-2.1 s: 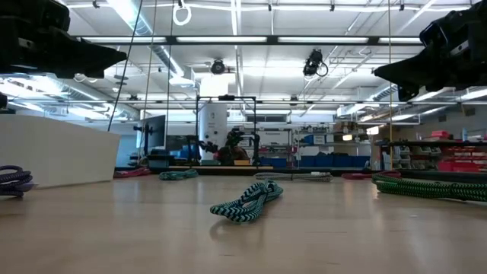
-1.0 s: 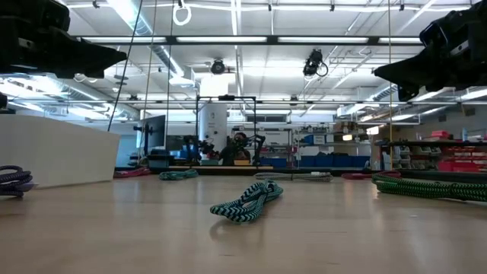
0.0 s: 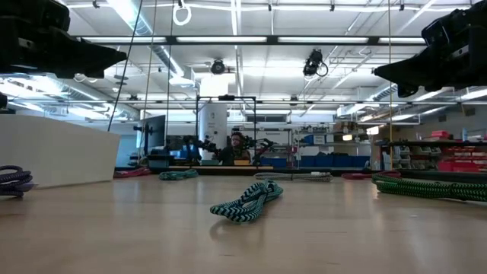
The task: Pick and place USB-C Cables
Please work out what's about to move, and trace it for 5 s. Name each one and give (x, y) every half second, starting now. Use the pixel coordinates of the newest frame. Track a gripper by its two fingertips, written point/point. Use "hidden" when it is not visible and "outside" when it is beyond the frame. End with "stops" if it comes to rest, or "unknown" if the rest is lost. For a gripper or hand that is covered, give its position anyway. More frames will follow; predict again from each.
teal braided cable bundle: (178, 175) (178, 175) (178, 175) (178, 175) (178, 175) (178, 175) (177, 175) (176, 170) (195, 82) (95, 37) (40, 94)
robot's left gripper: (123, 55)/(116, 52) outside outside (188, 96)/(197, 95) (178, 156)/(196, 160) (180, 176)/(198, 179) (190, 177)/(197, 178) (198, 167)/(199, 167) (213, 72)/(214, 71) (127, 45)/(129, 44) (60, 106)/(62, 106)
robot's right gripper: (377, 71)/(376, 72) (377, 57)/(376, 58) (379, 45)/(378, 47) (377, 49)/(376, 50) (376, 54)/(375, 55) stops

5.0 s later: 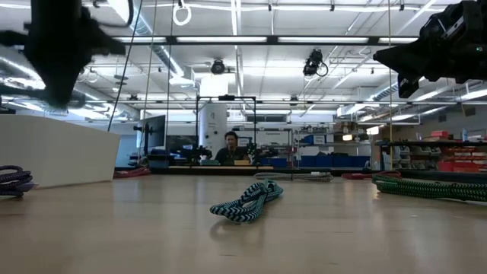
red braided cable bundle: (129, 174) (129, 174) (129, 174) (129, 174) (129, 174) (129, 174) (129, 174) (129, 174) (129, 174) (129, 174) (133, 163)
robot's left gripper: (60, 106)/(62, 106) (48, 150)/(52, 150) (56, 149)/(59, 150) (57, 148)/(65, 149) (37, 145)/(54, 150) (135, 66)/(145, 62) (163, 67)/(173, 67) (139, 131)/(155, 134) (126, 167)/(141, 172) (131, 174)/(140, 177) (138, 172)/(140, 173)

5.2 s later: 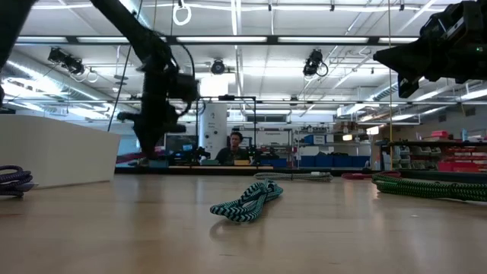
red braided cable bundle: (137, 157) (153, 99) (120, 70) (69, 89) (56, 132) hidden hidden hidden hidden hidden hidden
robot's left gripper: (148, 154)/(150, 154) (174, 84)/(175, 84) (133, 56)/(134, 56) (85, 85)/(87, 86) (73, 133)/(77, 133) (77, 150)/(81, 150) (73, 156)/(81, 155) (68, 150)/(82, 147) outside outside outside
robot's right gripper: (376, 56)/(375, 57) (376, 57)/(375, 59) (376, 57)/(375, 58) (376, 51)/(375, 52) (376, 51)/(375, 52) (376, 51)/(375, 52) (376, 51)/(375, 52) (376, 51)/(375, 52) (379, 47)/(378, 48) (398, 9)/(397, 10) (400, 7)/(399, 8)

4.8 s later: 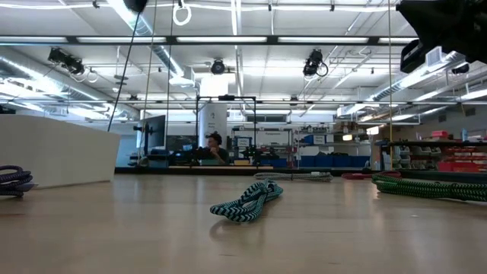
purple braided cable bundle: (12, 182) (12, 182) (15, 182) (34, 140) (72, 35) (144, 26) (81, 83) hidden hidden hidden hidden
robot's left gripper: outside (70, 5)/outside outside outside (74, 76)/(78, 70) (186, 8)/(189, 7) (88, 94)/(91, 95) (46, 138)/(50, 139) (25, 152)/(30, 154) (10, 154)/(26, 160) (74, 81)/(86, 83)

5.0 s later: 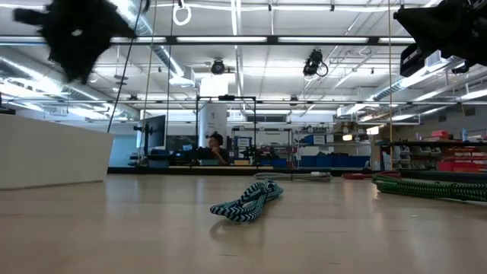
teal braided cable bundle: (247, 201) (247, 201) (246, 201) (245, 201) (243, 200) (224, 150) (201, 87) (178, 24) (76, 78) hidden hidden
robot's left gripper: (74, 81)/(86, 83) (249, 2)/outside (333, 64)/(347, 57) (278, 115)/(307, 106) (264, 189)/(290, 187) (267, 196)/(273, 196) (269, 111)/(272, 111) (192, 11)/(194, 10) (98, 96)/(100, 97) (53, 147)/(56, 148) (26, 148)/(42, 155)
robot's right gripper: (398, 15)/(397, 16) (397, 19)/(397, 20) (397, 21)/(396, 22) (396, 26)/(395, 27) (396, 27)/(395, 28) (400, 49)/(399, 49) (395, 74)/(395, 74) (388, 82)/(387, 82) (386, 80)/(386, 81) (383, 76)/(382, 77) (383, 77)/(383, 77)

